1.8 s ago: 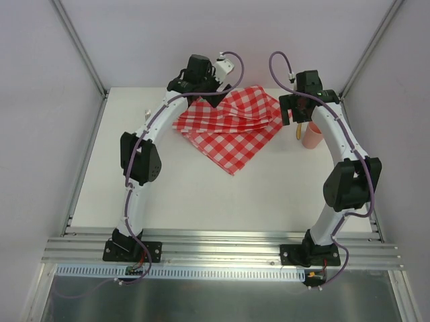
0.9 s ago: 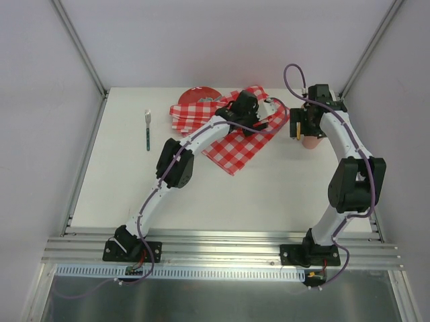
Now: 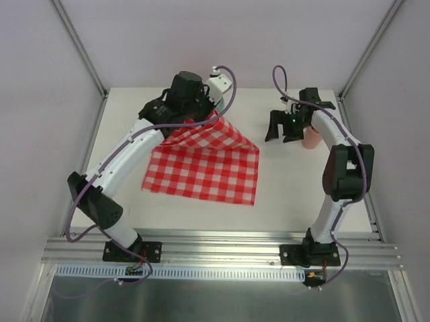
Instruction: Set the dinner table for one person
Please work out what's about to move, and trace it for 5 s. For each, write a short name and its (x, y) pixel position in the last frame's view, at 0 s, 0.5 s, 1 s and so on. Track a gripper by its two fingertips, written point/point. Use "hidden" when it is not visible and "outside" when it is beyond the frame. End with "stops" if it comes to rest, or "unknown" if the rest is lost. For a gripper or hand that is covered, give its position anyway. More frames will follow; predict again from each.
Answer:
red checkered cloth: (202, 162) (200, 167) (204, 156) (196, 162) (196, 163) (197, 162) (197, 162) (200, 160) (203, 153) (199, 152) (196, 151)
robot's left gripper: (210, 112)/(211, 112) (217, 120)/(218, 120) (207, 84)/(224, 100) (177, 85)/(198, 102) (174, 149)/(191, 164) (197, 150)/(213, 163) (213, 148)/(225, 159) (211, 140)/(212, 140) (206, 118)/(207, 118) (196, 109)/(196, 109) (180, 100)/(180, 100)
robot's right gripper: (265, 140)/(282, 141) (238, 158)/(252, 157) (251, 157)/(267, 154) (225, 167)/(237, 169) (219, 140)/(230, 141) (220, 137)/(232, 139) (228, 132)/(241, 135) (237, 148)/(250, 149) (215, 165)/(226, 166) (213, 169)/(226, 171) (244, 153)/(258, 154)

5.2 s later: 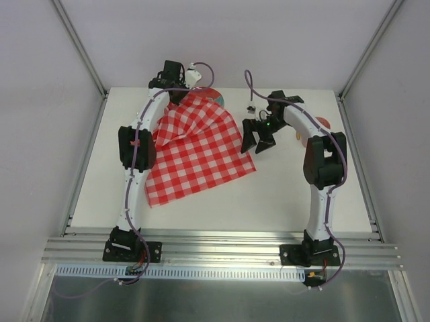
red checkered cloth: (195, 150) (195, 150) (200, 152) (207, 163) (220, 172) (222, 174) (222, 174) (221, 174) (222, 174) (223, 175) (219, 172)
robot's left gripper: (179, 99)/(179, 99) (178, 98)/(178, 98) (177, 97)/(178, 98) (169, 93)/(169, 93) (144, 84)/(164, 97) (191, 139)/(191, 140) (195, 157)/(195, 157) (192, 166)/(192, 166) (188, 176)/(189, 176) (190, 185)/(191, 185) (177, 118)/(196, 125)
robot's right gripper: (241, 152)/(255, 153) (199, 169)/(210, 170) (211, 176)/(226, 168) (242, 177)/(259, 170) (264, 177)/(282, 168) (250, 159)/(268, 157) (240, 147)/(257, 148) (241, 148)/(258, 149) (235, 141)/(252, 142) (233, 138)/(249, 139) (237, 131)/(254, 130)

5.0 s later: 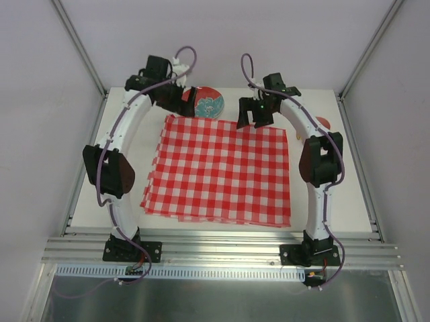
red plate with teal flower: (201, 104) (201, 104) (201, 104) (201, 104) (211, 106) (216, 107) (208, 99) (195, 85) (206, 120) (212, 149) (212, 165)
robot's left gripper: (174, 109)/(194, 116) (163, 107)/(176, 107) (164, 97)/(176, 93) (176, 106)/(184, 101) (193, 110)/(194, 110) (197, 110)/(197, 110) (188, 99)/(188, 98) (174, 87)/(174, 87) (182, 117)/(182, 116) (191, 144)/(191, 144) (193, 161)/(193, 160)
robot's right gripper: (238, 128)/(254, 127) (236, 137)/(252, 133) (245, 153)/(262, 146) (246, 150)/(263, 141) (248, 153)/(265, 143) (248, 154)/(265, 143) (247, 154)/(264, 144) (248, 153)/(265, 144) (264, 145)/(281, 144) (257, 138)/(274, 139) (257, 138)/(274, 139)

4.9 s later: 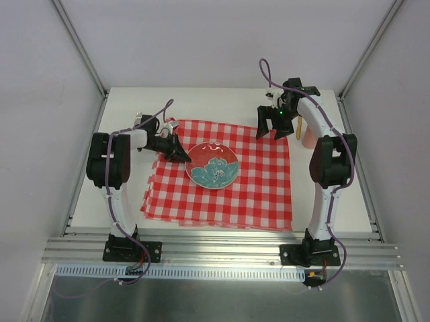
red checkered cloth: (219, 175) (224, 179) (226, 181) (226, 181) (226, 181) (226, 181) (225, 175) (223, 163) stops
red plate with teal flower: (212, 165) (216, 168) (220, 170) (225, 176) (224, 174) (224, 174) (223, 168) (220, 157) stops
robot's left gripper: (192, 160)/(192, 160) (197, 164)/(198, 164) (200, 162)/(200, 162) (205, 166)/(206, 166) (199, 165)/(210, 159) (189, 144)/(203, 142) (186, 139)/(201, 135) (173, 133)/(189, 128) (167, 125)/(185, 123) (128, 113)/(148, 118) (125, 132)/(142, 134)
robot's right gripper: (257, 138)/(274, 139) (258, 139)/(275, 139) (258, 139)/(275, 139) (258, 140)/(275, 140) (259, 142)/(276, 142) (255, 156)/(272, 157) (249, 144)/(266, 147) (240, 128)/(256, 128) (244, 130)/(260, 129) (252, 124)/(271, 121) (256, 131)/(275, 128)

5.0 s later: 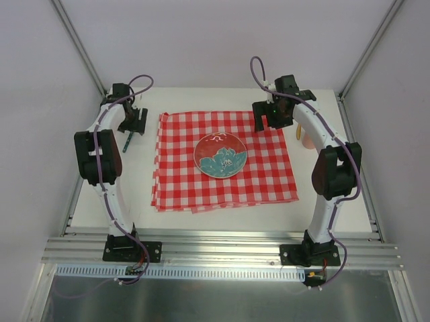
fork with green handle: (132, 132) (132, 132) (134, 132) (145, 126) (161, 151) (172, 162) (175, 166) stops
pink cup: (315, 132) (315, 132) (315, 132) (315, 132) (315, 132) (307, 128) (293, 113) (273, 117) (264, 116) (257, 113) (257, 113)
robot's left gripper: (124, 131)/(141, 134) (126, 136)/(137, 137) (134, 137)/(135, 137) (142, 132)/(144, 133) (160, 153)/(161, 153) (171, 167)/(172, 167) (175, 173)/(176, 173) (167, 171)/(186, 170) (160, 166)/(181, 167) (160, 164)/(180, 165) (156, 145)/(177, 147)
robot's right gripper: (256, 131)/(275, 128) (258, 130)/(278, 126) (300, 105)/(323, 104) (301, 127)/(323, 126) (307, 126)/(307, 126) (301, 122)/(301, 122) (286, 108)/(286, 108) (267, 112)/(267, 112) (255, 109)/(255, 109) (247, 112)/(266, 104) (278, 93)/(300, 89)

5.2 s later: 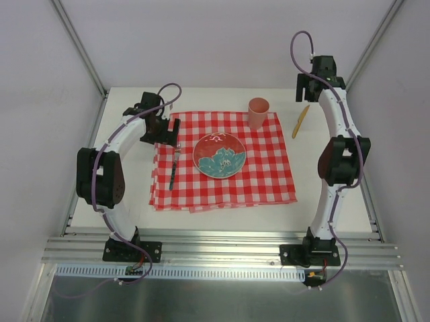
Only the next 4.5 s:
gold knife: (300, 122) (300, 122) (300, 122) (300, 122) (300, 122) (300, 122) (300, 124) (301, 129) stops
robot's right gripper: (301, 100)/(322, 100) (282, 119)/(297, 120) (286, 120)/(301, 122) (286, 126)/(301, 130) (290, 129)/(301, 133) (295, 131)/(298, 133) (295, 132)/(297, 133) (308, 143)/(308, 143) (298, 141)/(310, 142) (297, 135)/(307, 135)

